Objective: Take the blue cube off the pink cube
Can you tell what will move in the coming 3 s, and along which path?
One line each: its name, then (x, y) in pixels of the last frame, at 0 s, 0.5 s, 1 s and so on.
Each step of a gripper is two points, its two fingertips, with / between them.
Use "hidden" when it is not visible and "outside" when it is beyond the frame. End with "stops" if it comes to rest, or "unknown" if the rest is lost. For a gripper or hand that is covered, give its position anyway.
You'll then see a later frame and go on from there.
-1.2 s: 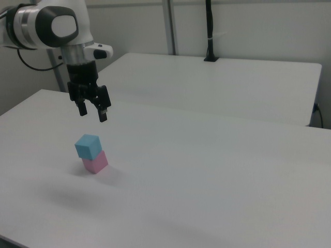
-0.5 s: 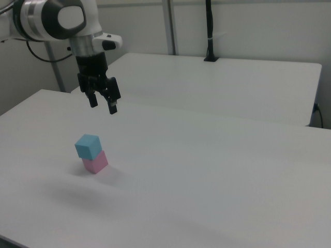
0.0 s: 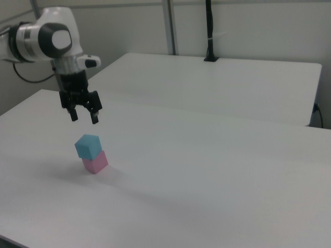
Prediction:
blue cube: (88, 147) (88, 147) (96, 140) (111, 139) (134, 146) (156, 153) (170, 157)
black robot gripper: (75, 120)/(95, 123) (78, 138)/(97, 140) (87, 134)/(104, 139) (101, 128)/(118, 135) (121, 126)/(139, 132) (140, 124)/(161, 129) (153, 123)/(174, 128)

